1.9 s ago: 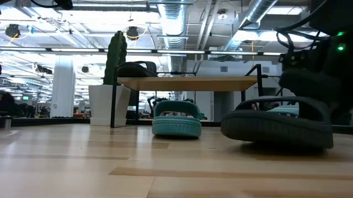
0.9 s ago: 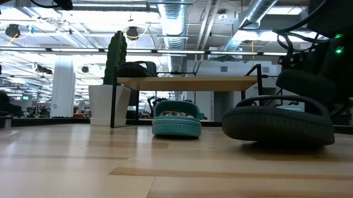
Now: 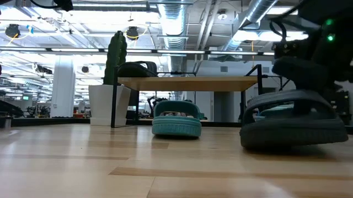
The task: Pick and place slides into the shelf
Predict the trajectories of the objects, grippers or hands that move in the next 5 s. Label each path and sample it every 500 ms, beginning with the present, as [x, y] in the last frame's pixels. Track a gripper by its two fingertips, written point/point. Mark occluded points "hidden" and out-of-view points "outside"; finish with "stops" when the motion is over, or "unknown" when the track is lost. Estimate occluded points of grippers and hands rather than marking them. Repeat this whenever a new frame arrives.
black slide sandal: [293, 121] [299, 109] [290, 85] [281, 62] [272, 43] [268, 45] [257, 37] [227, 3] [229, 2] [225, 2] hidden
robot's left gripper: outside outside outside outside outside outside outside [183, 3]/[181, 22] outside/[190, 3] outside outside
robot's right gripper: [296, 115]/[296, 115] [285, 78]/[285, 78] [275, 49]/[275, 49] [269, 35]/[269, 35] [266, 34]/[266, 34] [266, 34]/[266, 34] [258, 30]/[258, 30] [240, 2]/[240, 2] [240, 1]/[240, 1] [237, 1]/[237, 1] outside

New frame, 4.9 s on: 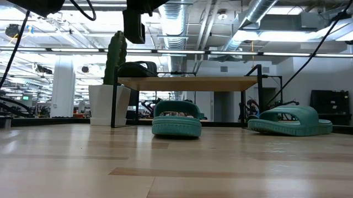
black slide sandal: hidden [215, 1] [211, 2] [207, 3] [204, 13] [200, 12] [173, 4] [172, 6] [172, 12] [176, 21] [177, 36]
robot's left gripper: outside outside outside outside outside [192, 1]/[192, 5] outside outside outside [167, 5]/[167, 7] [171, 26]/[170, 28]
robot's right gripper: outside outside [212, 1]/[212, 1] [211, 0]/[212, 1] [216, 6]/[222, 13] [250, 24]/[261, 24] [255, 20]/[265, 20] [251, 21]/[262, 22] [265, 42]/[275, 43] [269, 47]/[277, 49] [270, 50]/[278, 51]

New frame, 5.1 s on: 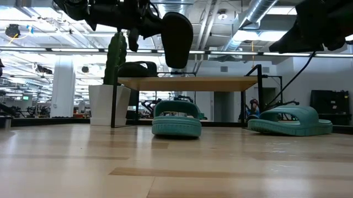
black slide sandal: [177, 39] [176, 43] [179, 42] [180, 42] [178, 44] [174, 49] [179, 56] [178, 57] [177, 58] [176, 60] [173, 63]
robot's left gripper: [170, 27]/[170, 28] [169, 28]/[169, 30] [172, 27]/[172, 28] [174, 28]/[173, 29] [171, 33]/[170, 35] [166, 37]/[165, 39] [172, 49]/[171, 52] [172, 51]/[172, 53] [171, 52]/[171, 55] [171, 52]/[170, 58] [171, 50]/[170, 62]
robot's right gripper: [270, 50]/[278, 52] [270, 51]/[278, 52] [270, 51]/[278, 52] [270, 51]/[278, 52] [271, 52]/[278, 53] [271, 52]/[278, 53] [271, 55]/[279, 55] [272, 58]/[280, 59] stops

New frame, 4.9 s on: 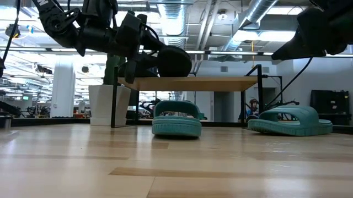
robot's left gripper: [171, 50]/[170, 62] [169, 57]/[167, 70] [169, 56]/[167, 70] [169, 55]/[167, 69] [169, 58]/[166, 72] [166, 48]/[163, 65] outside outside [161, 13]/[161, 13] [173, 48]/[173, 48] [178, 66]/[178, 66]
robot's right gripper: [272, 58]/[280, 59] [272, 58]/[280, 59] [273, 59]/[280, 60] [273, 60]/[280, 60] [273, 60]/[280, 60] [273, 60]/[280, 60] [272, 60]/[279, 61] [270, 58]/[278, 62] [266, 63]/[276, 66] [271, 71]/[280, 73] [271, 72]/[280, 73]

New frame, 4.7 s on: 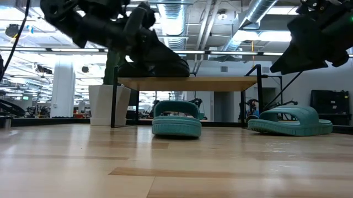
robot's left gripper: [182, 59]/[182, 59] [176, 53]/[176, 53] [168, 47]/[168, 47] [177, 62]/[177, 62] [172, 65]/[172, 65] [168, 64]/[168, 64] [168, 60]/[168, 60] [184, 16]/[184, 16] [193, 39]/[193, 39] [185, 44]/[185, 44] outside
robot's right gripper: [271, 71]/[280, 73] [271, 72]/[280, 73] [273, 75]/[281, 75] [274, 76]/[282, 76] [276, 78]/[284, 78] [276, 78]/[284, 78] [276, 78]/[284, 78] [276, 78]/[284, 78] [276, 78]/[284, 78] [277, 80]/[285, 80] [258, 44]/[267, 48]

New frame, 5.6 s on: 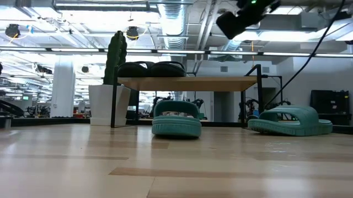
robot's left gripper: outside outside outside outside [74, 5]/[74, 5] [74, 5]/[74, 5] [74, 7]/[74, 7] [73, 7]/[73, 7] [73, 9]/[73, 9] stops
robot's right gripper: [229, 36]/[239, 30] [224, 34]/[233, 27] [190, 38]/[193, 42] [201, 53]/[206, 55] [199, 55]/[199, 56] [191, 74]/[191, 74] [185, 76]/[185, 76] [192, 75]/[192, 75] [190, 63]/[190, 63] [218, 33]/[218, 33] [262, 64]/[262, 64]

